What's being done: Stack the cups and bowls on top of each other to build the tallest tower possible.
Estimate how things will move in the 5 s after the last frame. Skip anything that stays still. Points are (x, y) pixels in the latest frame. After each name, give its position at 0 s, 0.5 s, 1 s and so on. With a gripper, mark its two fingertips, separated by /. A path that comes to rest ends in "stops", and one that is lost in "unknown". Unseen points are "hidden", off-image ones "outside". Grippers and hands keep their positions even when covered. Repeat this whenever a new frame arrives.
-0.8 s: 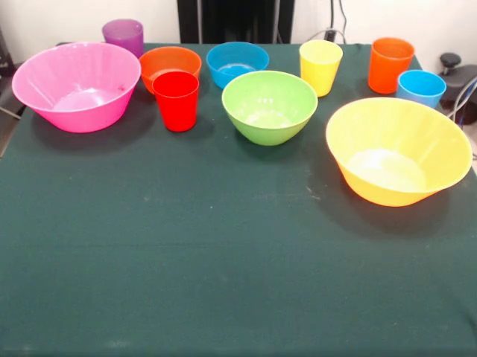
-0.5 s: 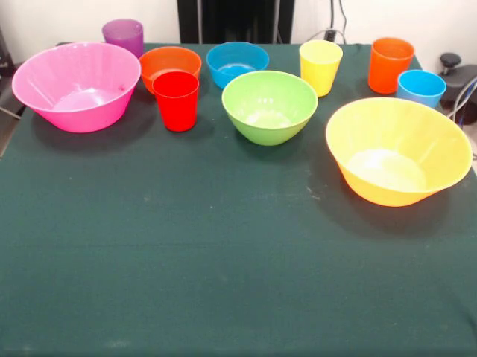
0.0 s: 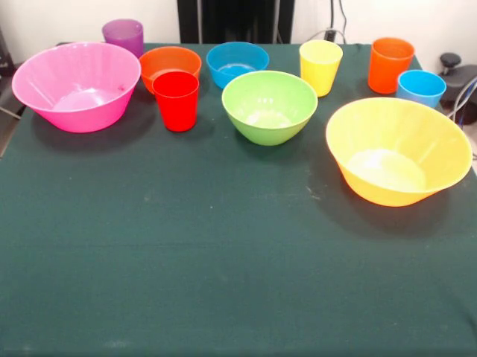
gripper: outside outside (333, 18)/(305, 17) (322, 47)/(295, 45) (313, 52)/(287, 50) (308, 60)/(282, 58) (305, 65)/(280, 62) (303, 70)/(278, 68) (301, 76)/(276, 73) (305, 80)/(279, 77) (306, 81)/(281, 79)

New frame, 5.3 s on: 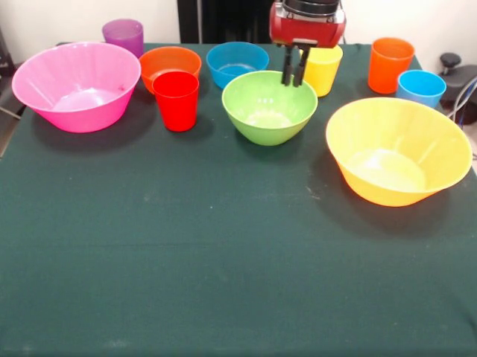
green bowl: (270, 107) (270, 107) (270, 107) (270, 107) (270, 107) (273, 106) (280, 103) (284, 105) stops
gripper: (303, 83)/(289, 82) (299, 84)/(299, 84) (303, 83)/(292, 81) (313, 82)/(287, 80) (311, 88)/(286, 85) (315, 94)/(291, 92) (325, 98)/(301, 97) (336, 92)/(310, 90) (350, 74)/(323, 73) (344, 71)/(317, 68) (340, 74)/(312, 71)

